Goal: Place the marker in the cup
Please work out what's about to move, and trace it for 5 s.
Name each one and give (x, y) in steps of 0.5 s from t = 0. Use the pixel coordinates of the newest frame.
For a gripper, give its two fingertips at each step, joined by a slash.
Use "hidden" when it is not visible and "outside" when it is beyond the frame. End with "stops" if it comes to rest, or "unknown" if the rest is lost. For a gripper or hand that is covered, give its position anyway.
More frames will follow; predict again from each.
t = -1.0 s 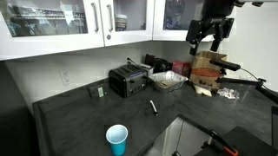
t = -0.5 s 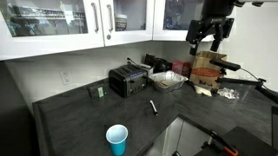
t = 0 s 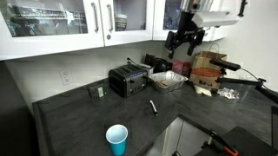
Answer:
gripper: (188, 55)/(171, 58) (167, 75)/(152, 77) (160, 88)/(148, 90) (157, 93)/(146, 94) (156, 99)/(146, 100) (155, 100)/(146, 101) (154, 101)/(149, 102) (156, 101)/(148, 102) (157, 100)/(147, 101) (155, 102)/(147, 103) (153, 103)/(151, 103)

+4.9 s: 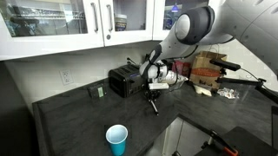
white marker with black cap: (155, 108) (147, 103) (146, 98) (141, 97) (128, 93) (124, 94) (121, 98) (114, 106) (116, 116) (115, 123) (114, 127)
gripper: (153, 103)/(151, 103) (144, 98)/(142, 98) (140, 92)/(139, 93) (132, 92)/(132, 93) (121, 86)/(120, 87) (117, 87)/(117, 89) (117, 89)/(119, 90) (108, 97)/(111, 98) (113, 107)/(118, 108) (111, 114)/(115, 115) (109, 119)/(112, 120)

